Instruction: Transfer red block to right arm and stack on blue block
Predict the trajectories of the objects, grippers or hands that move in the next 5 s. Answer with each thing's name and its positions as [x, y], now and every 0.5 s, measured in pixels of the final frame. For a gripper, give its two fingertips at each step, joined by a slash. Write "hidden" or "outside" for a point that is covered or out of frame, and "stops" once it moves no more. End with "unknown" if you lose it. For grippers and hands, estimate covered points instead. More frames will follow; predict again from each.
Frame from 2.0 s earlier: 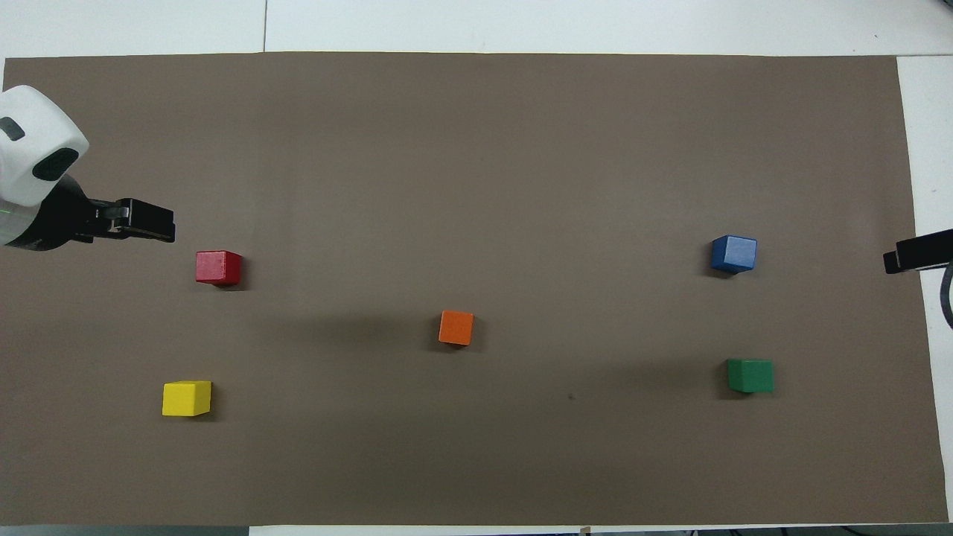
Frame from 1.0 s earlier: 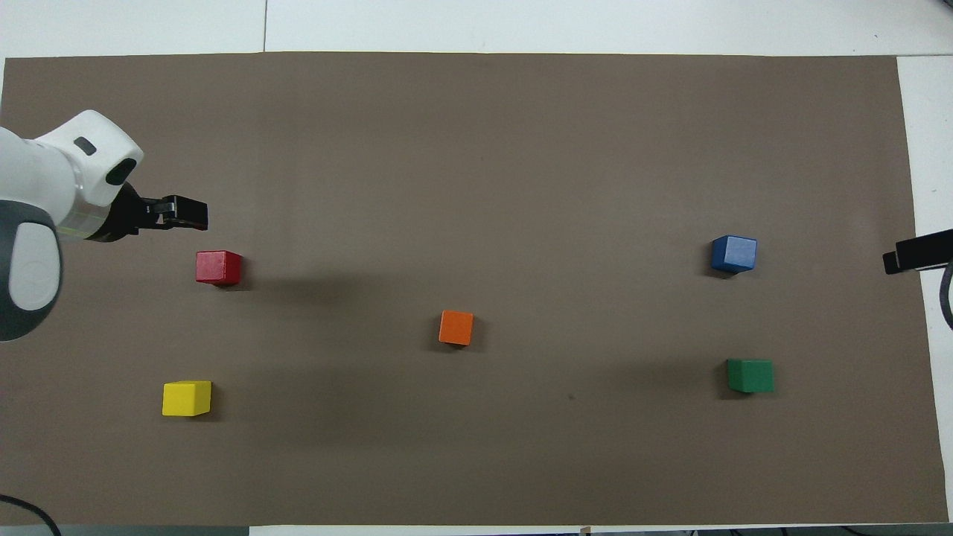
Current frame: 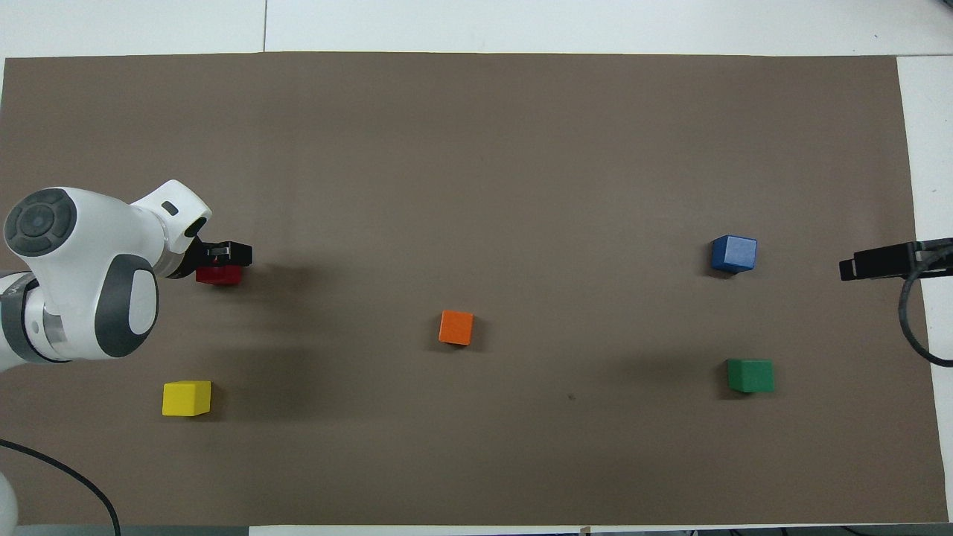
red block: [219, 266] [223, 268] [235, 274] [383, 354] [458, 348] [473, 335] [496, 365] [503, 374] [503, 374] [500, 375] [494, 376]
robot's left gripper: [243, 257]/[190, 261] [240, 262]/[209, 267] [251, 261]/[216, 273] [406, 329]/[374, 364] [490, 317]/[474, 366] [479, 308]/[477, 359] [504, 336]/[505, 384] [510, 346]/[512, 393] [510, 346]/[512, 393] [507, 346]/[508, 393] [503, 338]/[505, 401]
robot's right gripper: [917, 266]/[847, 270] [842, 271]/[798, 268] [806, 274]/[797, 263] [740, 283]/[769, 272] [678, 324]/[733, 323] [599, 354]/[659, 368] [529, 340]/[591, 354] [505, 337]/[564, 350] [478, 350]/[536, 367] [476, 360]/[511, 370] [473, 362]/[507, 372]

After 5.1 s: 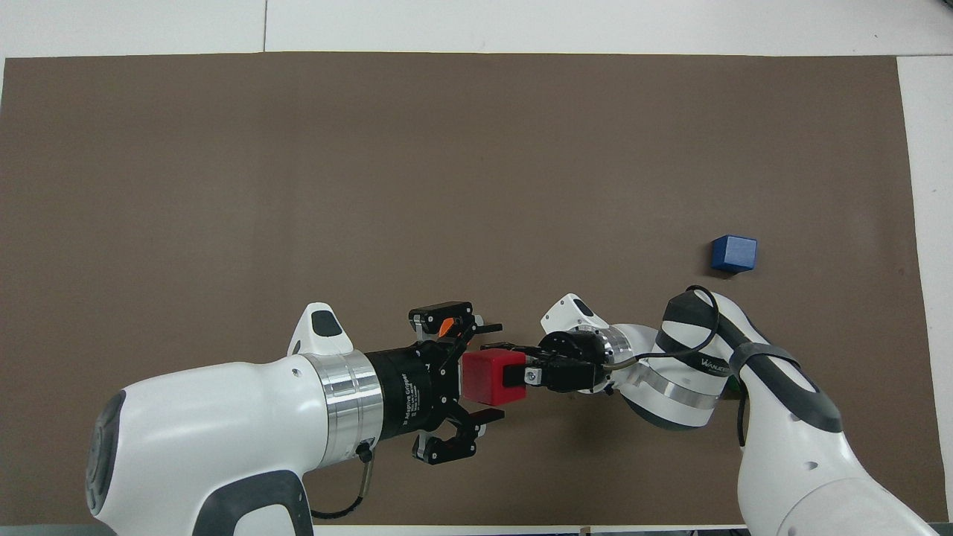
red block: [493, 377] [487, 360] [484, 315] [505, 323] [537, 329] [607, 320] [693, 302] [764, 290] [767, 261] [752, 247] [745, 243]
robot's left gripper: [498, 330]/[501, 406] [441, 310]/[438, 387] [347, 314]/[313, 377] [246, 270]/[184, 307] [218, 241]/[146, 258] [227, 252]/[154, 267] [220, 246]/[147, 262] [207, 227]/[133, 238] [202, 233]/[126, 241] [197, 248]/[119, 254] [199, 247]/[122, 253]
robot's right gripper: [471, 363]/[506, 374] [469, 354]/[500, 364] [461, 300]/[483, 307] [485, 295]/[493, 299] [526, 329]/[516, 334] [601, 317]/[576, 321] [722, 292]/[686, 295] [776, 284]/[738, 286] [784, 259]/[749, 258] [768, 242]/[735, 241] [757, 239]/[725, 237]

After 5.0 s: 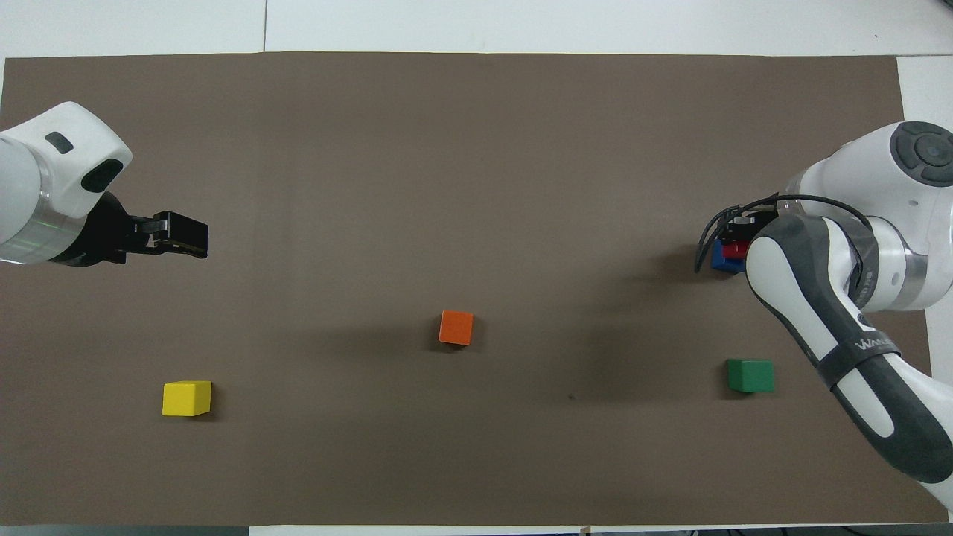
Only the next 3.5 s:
robot's right gripper: [757, 239]/[725, 236] [753, 242]/[721, 239] [767, 241]/[713, 237] [779, 221]/[722, 217] [837, 202]/[770, 203] [921, 228]/[841, 236] outside/[892, 240] outside/[896, 246]

